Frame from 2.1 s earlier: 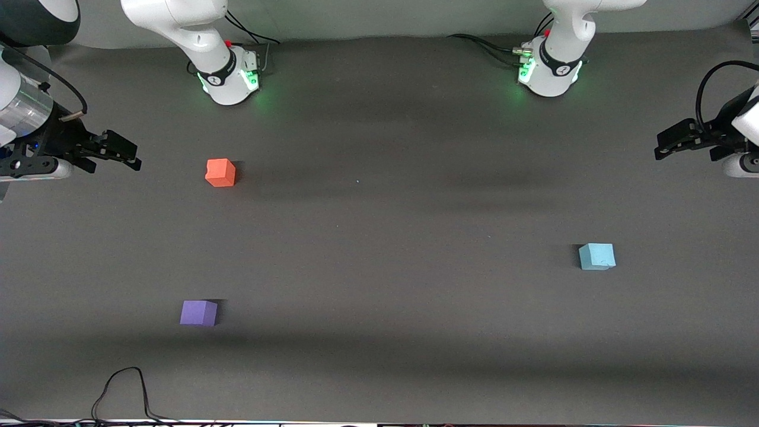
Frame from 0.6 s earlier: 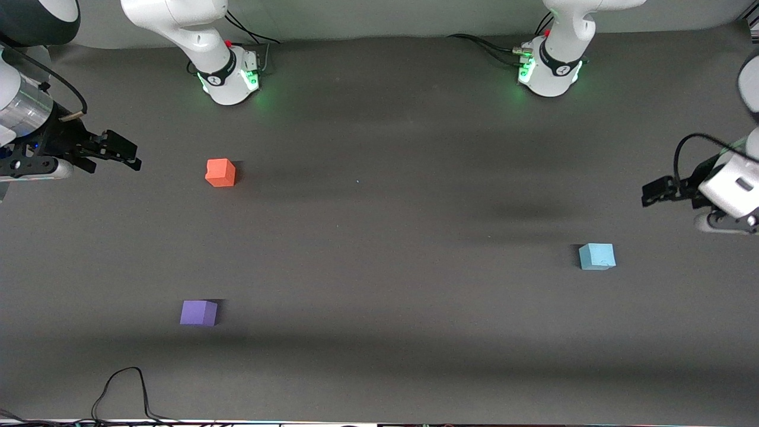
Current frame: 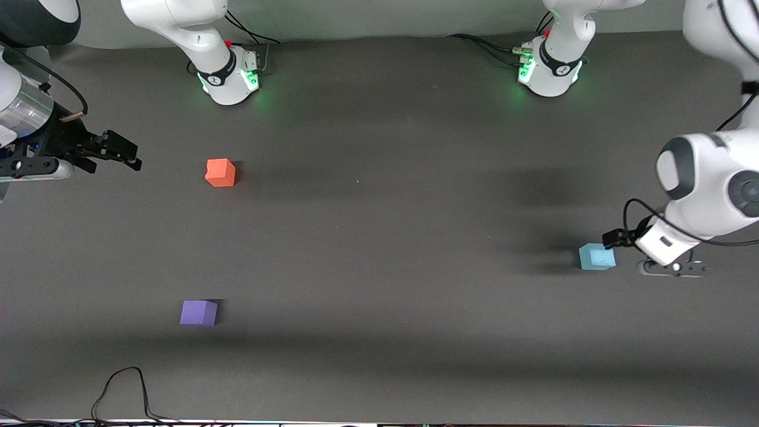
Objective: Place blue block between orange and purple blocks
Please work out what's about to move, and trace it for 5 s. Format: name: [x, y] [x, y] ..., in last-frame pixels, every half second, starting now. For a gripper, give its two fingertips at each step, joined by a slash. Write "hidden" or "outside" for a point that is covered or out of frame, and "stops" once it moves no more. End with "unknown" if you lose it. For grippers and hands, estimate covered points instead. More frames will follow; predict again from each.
light blue block: [596, 256] [596, 256] [596, 256] [605, 259] [625, 248] [491, 217] [395, 201] [365, 206] stops
robot's left gripper: [609, 246]/[646, 247] [586, 252]/[619, 253] [586, 251]/[612, 252] [597, 257]/[618, 258] [615, 242]/[640, 242] [480, 219]/[504, 216] [369, 188]/[390, 186] [352, 202]/[371, 201] [353, 206]/[371, 205] [346, 208]/[378, 205] [435, 227]/[476, 222]

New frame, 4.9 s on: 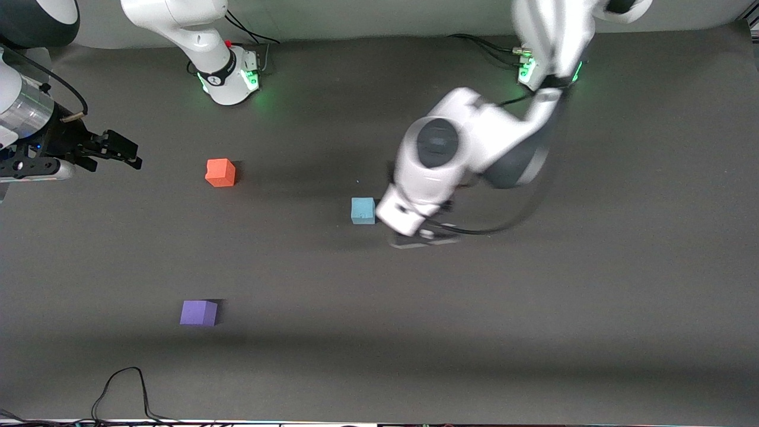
light blue block: [363, 211] [363, 211] [363, 211] [363, 211] [363, 211] [363, 211] [363, 211] [362, 210] [344, 197] [284, 172] [216, 169]
robot's left gripper: [392, 220]/[431, 215] [565, 218]/[608, 215] [654, 178]/[705, 178] [654, 169]/[707, 169] [655, 168]/[708, 168] [657, 165]/[710, 165] stops
robot's right gripper: [97, 167]/[139, 165] [147, 158]/[187, 153] [263, 139]/[305, 139] [340, 141]/[380, 140] [340, 178]/[375, 176] [344, 197]/[375, 195] [346, 212]/[376, 212] [349, 214]/[376, 214] [341, 206]/[361, 207] [265, 159]/[291, 162] [205, 169]/[232, 173]

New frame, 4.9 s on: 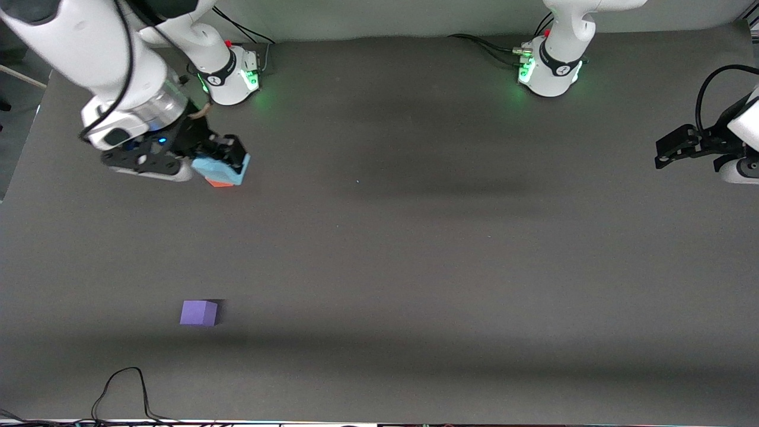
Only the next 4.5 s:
light blue block: [222, 167] [170, 186] [117, 196] [173, 212] [200, 219] [210, 229] stops
robot's right gripper: [211, 166]/[238, 170] [165, 186]/[192, 189] [113, 199]/[137, 201] [168, 214]/[188, 217] [193, 220]/[211, 222] [204, 231]/[221, 233] [193, 233]/[219, 234] [145, 212]/[179, 211] [101, 180]/[140, 176] [120, 170]/[161, 165]

